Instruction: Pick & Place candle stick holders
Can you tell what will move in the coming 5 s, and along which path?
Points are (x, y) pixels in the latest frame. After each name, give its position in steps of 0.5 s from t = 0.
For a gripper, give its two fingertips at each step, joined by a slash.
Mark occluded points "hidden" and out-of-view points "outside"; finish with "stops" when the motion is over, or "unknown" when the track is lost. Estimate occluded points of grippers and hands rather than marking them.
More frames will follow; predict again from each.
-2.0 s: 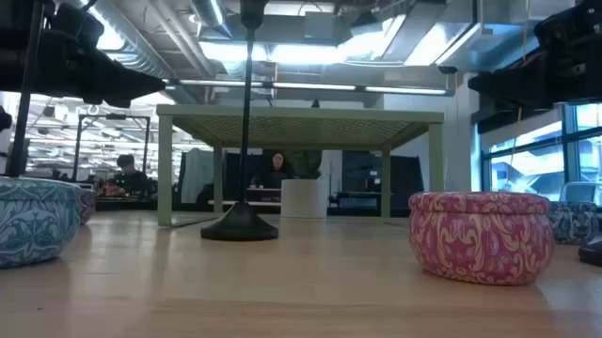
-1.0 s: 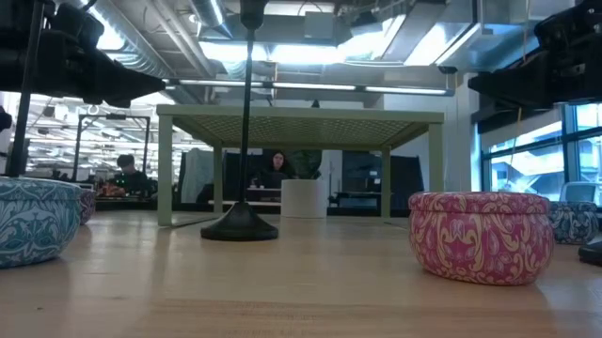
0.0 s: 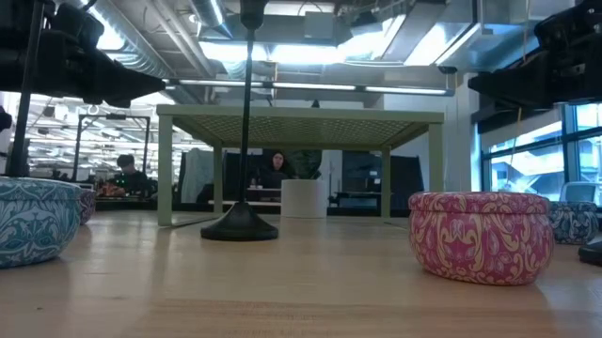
robot's left gripper: (164, 88)/(162, 86) (164, 87)/(162, 86) (164, 87)/(162, 86) (164, 84)/(162, 81) (165, 79)/(162, 75) (162, 71)/(159, 66) (165, 74)/(163, 70) (166, 73)/(161, 65) (155, 19)/(141, 3) outside outside
robot's right gripper: (469, 83)/(468, 83) (469, 83)/(468, 83) (469, 83)/(468, 83) (469, 83)/(468, 83) (478, 73)/(477, 74) (491, 35)/(489, 36) (482, 43)/(480, 44) (473, 36)/(470, 39) outside outside outside/(451, 0)

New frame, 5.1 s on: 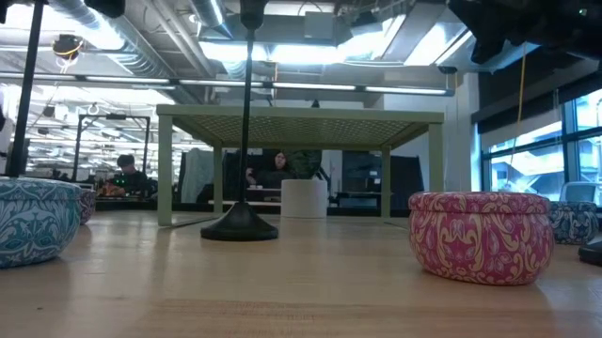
black candlestick holder: hidden hidden hidden hidden hidden hidden hidden hidden hidden (48, 81) (126, 78)
robot's right gripper: outside/(449, 3) outside/(448, 4) outside/(446, 4) outside/(443, 7) outside/(444, 2) outside/(444, 2) outside/(444, 2) outside outside outside outside

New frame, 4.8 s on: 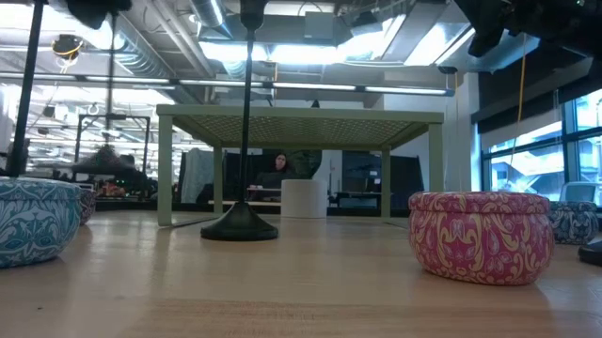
black candlestick holder: (109, 92) (150, 58) (169, 43) (212, 44) (226, 56) (228, 60) (230, 62) stops
robot's left gripper: (132, 4)/outside outside outside outside (223, 1)/outside (230, 22)/(236, 16) (235, 30)/(241, 23) (227, 13)/(235, 2) outside (109, 16)/outside (54, 40)/outside
robot's right gripper: outside outside/(444, 1) outside/(444, 3) outside/(445, 1) outside/(445, 2) outside/(444, 3) outside/(444, 2) outside/(444, 4) stops

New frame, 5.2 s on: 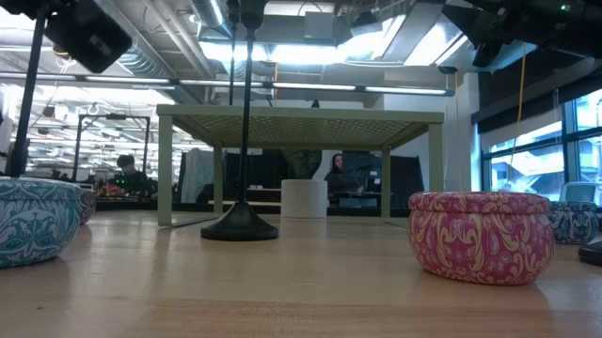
black candlestick holder: (24, 118) (21, 114) (24, 86) (88, 59) (134, 38) (172, 35) (228, 32) (250, 35) (251, 37) (251, 37) (225, 48)
robot's left gripper: (72, 21)/outside outside outside outside outside outside outside outside outside outside outside
robot's right gripper: outside/(442, 8) outside/(442, 8) outside/(442, 7) outside outside outside outside outside stops

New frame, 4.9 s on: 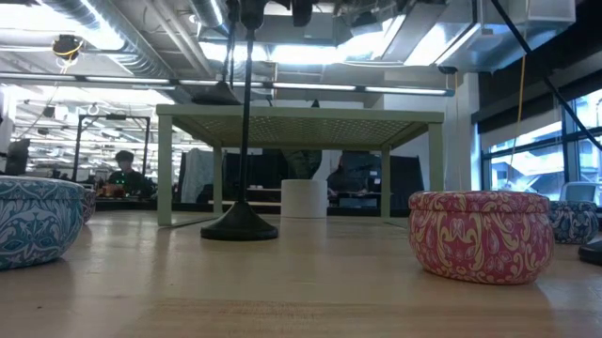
black candlestick holder: (227, 48) (217, 48) (233, 47) (258, 47) (279, 56) (286, 66) stops
robot's right gripper: outside outside outside outside (283, 20)/(283, 20) (284, 41)/(284, 41) (281, 46)/(281, 46) (280, 48)/(282, 49) (279, 47)/(284, 53) (295, 34)/(300, 43) (355, 0)/(351, 17)

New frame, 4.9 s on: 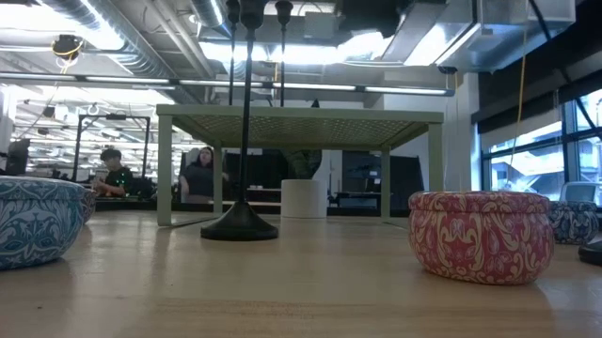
black candlestick holder: (245, 120) (245, 120) (245, 120) (245, 120) (252, 81) (264, 50) (281, 45) (292, 39) (290, 43) stops
robot's left gripper: outside (194, 22)/(191, 7) (237, 79)/(239, 67) (267, 81)/(268, 73) (260, 4)/(260, 2) outside outside outside outside stops
robot's right gripper: (343, 13)/(341, 27) outside outside outside outside (274, 1)/(274, 24) outside outside stops

